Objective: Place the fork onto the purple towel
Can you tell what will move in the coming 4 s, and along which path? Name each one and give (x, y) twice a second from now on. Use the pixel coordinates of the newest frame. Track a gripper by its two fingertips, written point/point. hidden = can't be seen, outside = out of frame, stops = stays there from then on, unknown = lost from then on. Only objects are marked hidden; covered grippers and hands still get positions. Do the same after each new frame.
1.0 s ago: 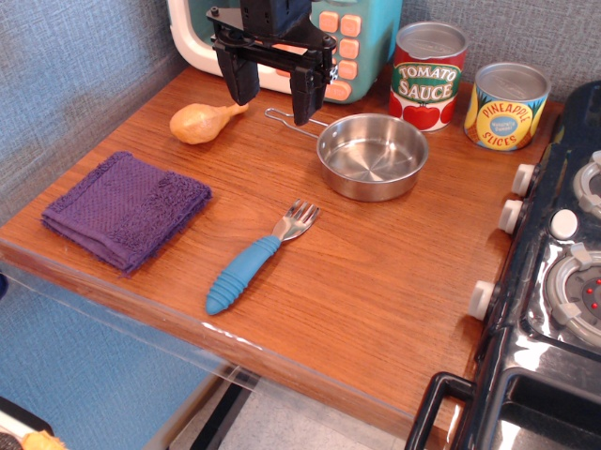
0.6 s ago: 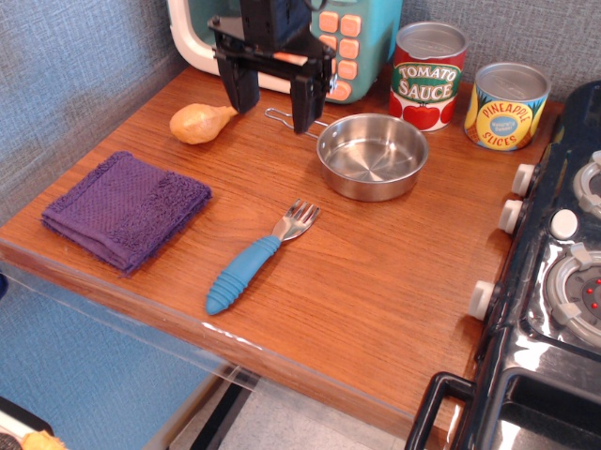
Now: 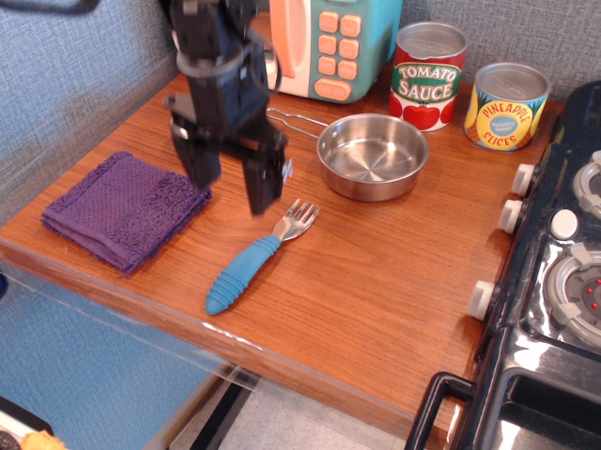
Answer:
fork with blue handle: (259, 254) (259, 254) (259, 254) (245, 246) (225, 221) (150, 187) (118, 182) (118, 193) (118, 195)
black robot gripper: (204, 188)/(260, 214) (210, 227)/(264, 255) (217, 267)/(269, 296) (222, 260)/(251, 277) (199, 232)/(229, 248) (121, 194)/(151, 212) (90, 191)/(118, 206) (86, 196)/(130, 216) (87, 180)/(136, 202)

